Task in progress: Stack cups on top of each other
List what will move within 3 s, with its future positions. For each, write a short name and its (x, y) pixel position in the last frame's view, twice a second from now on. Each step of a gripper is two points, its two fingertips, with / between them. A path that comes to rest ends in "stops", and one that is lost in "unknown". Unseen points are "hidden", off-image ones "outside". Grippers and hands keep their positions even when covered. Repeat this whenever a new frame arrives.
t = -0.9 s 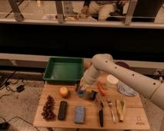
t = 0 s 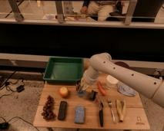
small metal cup: (80, 86) (81, 87) (81, 87) (81, 87) (81, 90) stops
robot's right gripper: (82, 88)/(81, 87) (83, 89)/(82, 88) (84, 92)/(80, 86) (86, 95)/(78, 83) stops

